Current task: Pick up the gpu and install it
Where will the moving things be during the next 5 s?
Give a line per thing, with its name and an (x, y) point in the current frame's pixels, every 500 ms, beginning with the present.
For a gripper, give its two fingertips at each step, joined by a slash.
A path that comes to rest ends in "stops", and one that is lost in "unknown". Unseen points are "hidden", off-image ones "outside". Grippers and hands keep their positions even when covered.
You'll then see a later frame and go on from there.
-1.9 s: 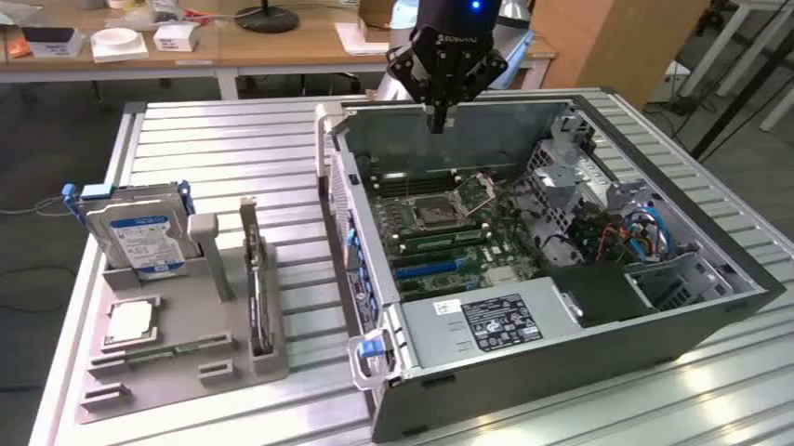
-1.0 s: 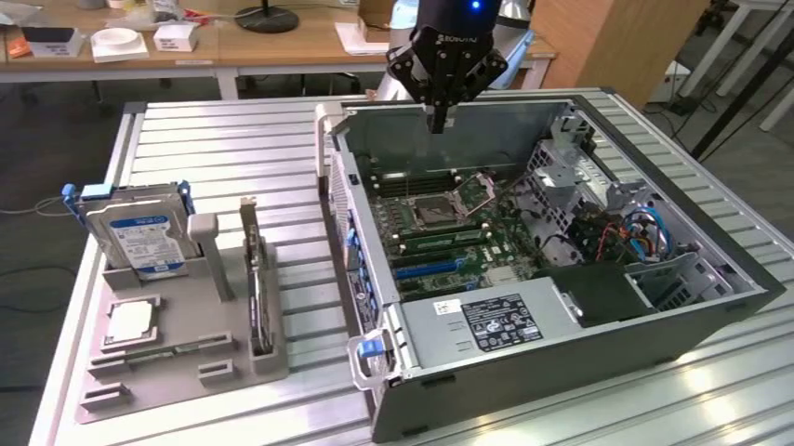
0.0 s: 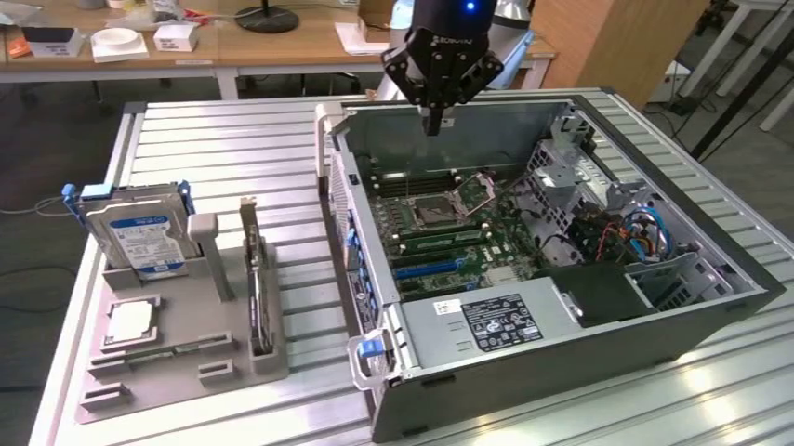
gripper: (427, 131)/(427, 131) (414, 134)/(413, 134) (401, 136)/(401, 136) (396, 139)/(396, 139) (394, 140)/(393, 140) (382, 143)/(381, 143) (365, 146)/(365, 146) (360, 151)/(360, 151) (351, 158)/(350, 158) (337, 163)/(337, 163) (329, 169)/(328, 169)

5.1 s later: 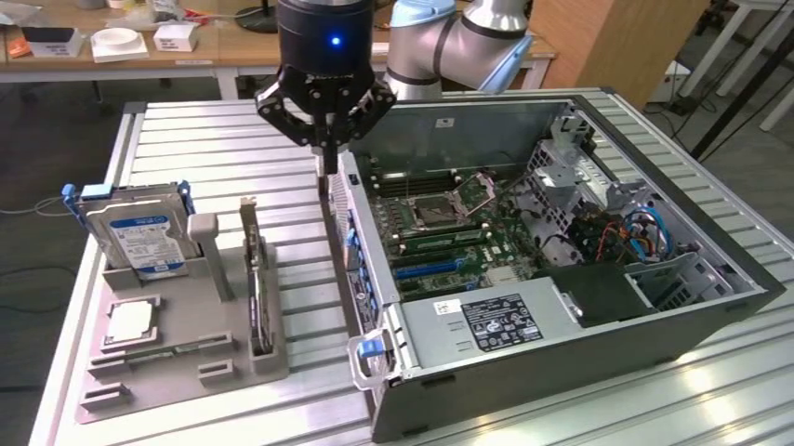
gripper: (327, 170)/(326, 170) (319, 179)/(318, 179) (314, 189)/(313, 189) (303, 200)/(303, 200) (292, 208)/(291, 208) (282, 213)/(281, 213) (270, 213)/(269, 213) stops

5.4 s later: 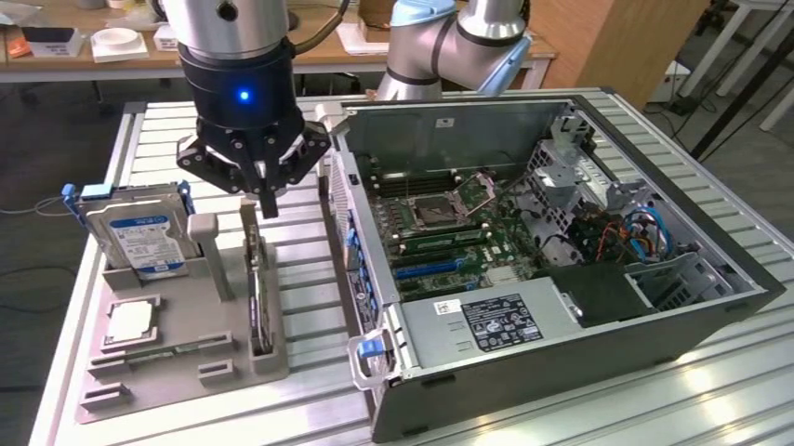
gripper: (269, 212)/(268, 212) (266, 219)/(266, 219) (258, 226)/(258, 226) (254, 233)/(253, 233) (251, 239)/(251, 239) (250, 245)/(249, 245) (248, 251)/(247, 251) (246, 256)/(245, 256) (244, 261)/(243, 262) stops

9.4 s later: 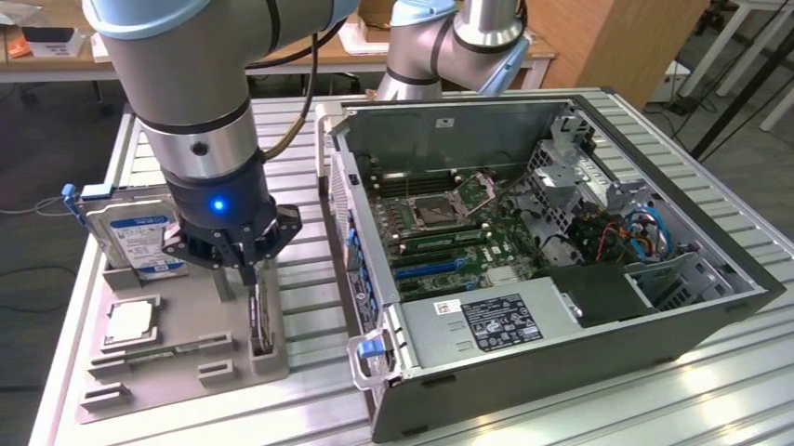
gripper: (249, 280)/(249, 280) (249, 280)/(249, 280) (252, 279)/(246, 281) (261, 277)/(237, 282) (269, 275)/(228, 283) (269, 277)/(228, 285) (269, 279)/(229, 288) (270, 281)/(229, 290) (270, 284)/(230, 292) stops

